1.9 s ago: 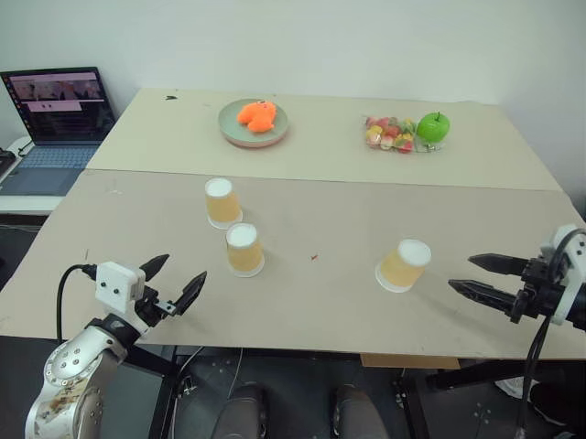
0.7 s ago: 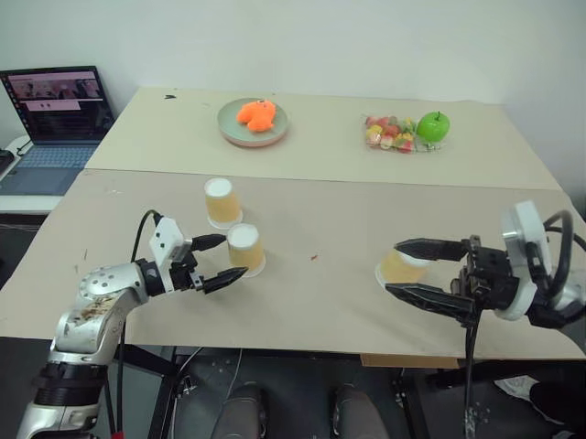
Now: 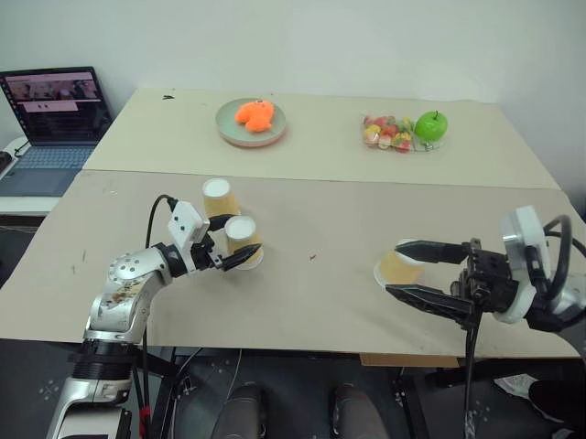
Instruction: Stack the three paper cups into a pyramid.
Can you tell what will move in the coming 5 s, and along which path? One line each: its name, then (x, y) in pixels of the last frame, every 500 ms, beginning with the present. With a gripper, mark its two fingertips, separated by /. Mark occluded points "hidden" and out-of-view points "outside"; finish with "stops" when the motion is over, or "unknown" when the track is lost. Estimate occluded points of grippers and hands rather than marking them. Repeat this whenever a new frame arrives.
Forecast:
yellow paper cup: (244, 243) (246, 238) (329, 216) (333, 235) (336, 243) stops
left gripper: (236, 216)/(262, 244) (240, 212)/(261, 232) (326, 187)/(344, 213) (337, 209)/(350, 234) (336, 181)/(351, 215) (288, 173)/(310, 201) (228, 171)/(259, 188) (189, 172)/(226, 182) (195, 177)/(230, 187) (201, 183)/(235, 192) (207, 181)/(239, 191)
right gripper: (395, 248)/(385, 287) (396, 247)/(384, 284) (394, 245)/(382, 284) (405, 247)/(389, 286) (406, 244)/(390, 283) (405, 231)/(388, 266) (402, 215)/(384, 246) (399, 205)/(381, 233) (401, 206)/(382, 235) (403, 208)/(383, 238) (408, 208)/(387, 236)

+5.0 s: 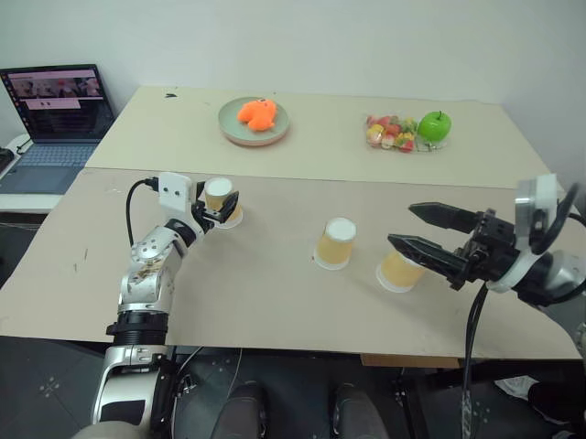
yellow paper cup: (223, 203) (223, 203) (223, 203) (227, 199) (231, 195) (239, 199) (271, 231) (292, 237) (297, 238) stops
left gripper: (207, 181)/(239, 191) (207, 183)/(239, 193) (207, 183)/(239, 193) (212, 178)/(241, 189) (217, 174)/(242, 184) (228, 175)/(247, 190) (267, 205)/(282, 228) (289, 212)/(303, 235) (292, 196)/(308, 224) (293, 177)/(310, 209) (291, 185)/(302, 224)
right gripper: (408, 208)/(387, 236) (409, 207)/(388, 236) (409, 207)/(388, 236) (407, 208)/(386, 237) (405, 209)/(384, 239) (404, 211)/(383, 240) (405, 213)/(384, 241) (409, 213)/(387, 241) (416, 211)/(393, 239) (423, 209)/(398, 235) (443, 224)/(415, 245)

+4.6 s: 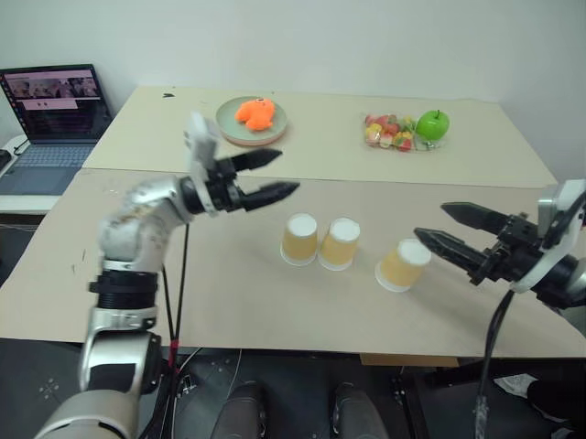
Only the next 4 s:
yellow paper cup: (403, 266) (403, 266) (403, 266) (403, 266) (391, 253) (361, 226) (331, 198) (326, 203) (321, 208)
left gripper: (283, 152)/(300, 184) (293, 193)/(302, 234) (303, 235)/(304, 284) (298, 227)/(303, 274) (288, 223)/(296, 267) (270, 229)/(281, 270) (253, 235)/(266, 273) (255, 229)/(271, 266) (258, 222)/(277, 259)
right gripper: (440, 206)/(414, 230) (444, 229)/(415, 248) (447, 252)/(417, 267) (430, 251)/(402, 266) (408, 233)/(385, 251) (377, 202)/(359, 225) (346, 171)/(332, 200) (339, 175)/(326, 203) (331, 181)/(321, 209)

